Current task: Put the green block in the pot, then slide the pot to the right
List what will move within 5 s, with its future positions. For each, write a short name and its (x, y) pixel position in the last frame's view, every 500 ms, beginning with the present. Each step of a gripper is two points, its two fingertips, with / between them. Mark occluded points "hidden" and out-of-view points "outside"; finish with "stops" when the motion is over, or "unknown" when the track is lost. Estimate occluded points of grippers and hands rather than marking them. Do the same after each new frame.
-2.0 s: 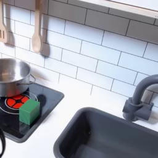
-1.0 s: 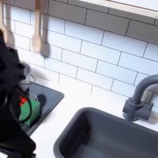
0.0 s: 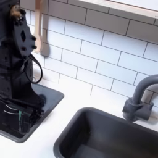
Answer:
green block: (29, 112) (29, 112) (29, 112) (29, 112) (29, 112) (29, 112) (29, 112) (29, 112) (29, 112) (29, 112) (28, 105)
black robot gripper: (24, 132)/(0, 119) (30, 120)/(4, 108) (36, 108)/(8, 97) (37, 109)/(10, 99) (38, 110)/(12, 101) (39, 111)/(14, 103) (40, 114)/(15, 106) (40, 118)/(16, 110) (40, 120)/(16, 112) (40, 123)/(19, 115) (38, 116)/(18, 109)

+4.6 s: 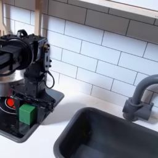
green block: (29, 112) (27, 103) (25, 95) (23, 86) (17, 72) (13, 60) (10, 59) (7, 60) (6, 68) (4, 76) (2, 79)
black robot gripper: (39, 123)/(19, 116) (37, 114)/(18, 107) (35, 105)/(17, 98) (32, 96)/(16, 90) (26, 80)/(10, 75) (22, 68)/(6, 63) (18, 66)/(2, 61) (15, 67)/(1, 62) (15, 69)/(0, 64) (16, 70)/(0, 63) (16, 72)/(0, 64)

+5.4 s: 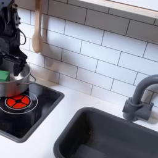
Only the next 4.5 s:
green block: (2, 79) (2, 79) (3, 79) (5, 80) (8, 83) (11, 87) (14, 90) (17, 93) (19, 95) (19, 95)
steel pot: (7, 78) (7, 78) (7, 78) (9, 80) (13, 83) (16, 87) (20, 90) (23, 94) (25, 95) (25, 96)
black robot gripper: (16, 76)/(0, 68) (16, 80)/(0, 73) (16, 84)/(0, 77) (18, 87)/(1, 80) (22, 90)/(4, 84) (26, 94)/(7, 87) (31, 97)/(10, 90) (35, 100)/(15, 94) (38, 101)/(18, 94) (41, 100)/(22, 91)

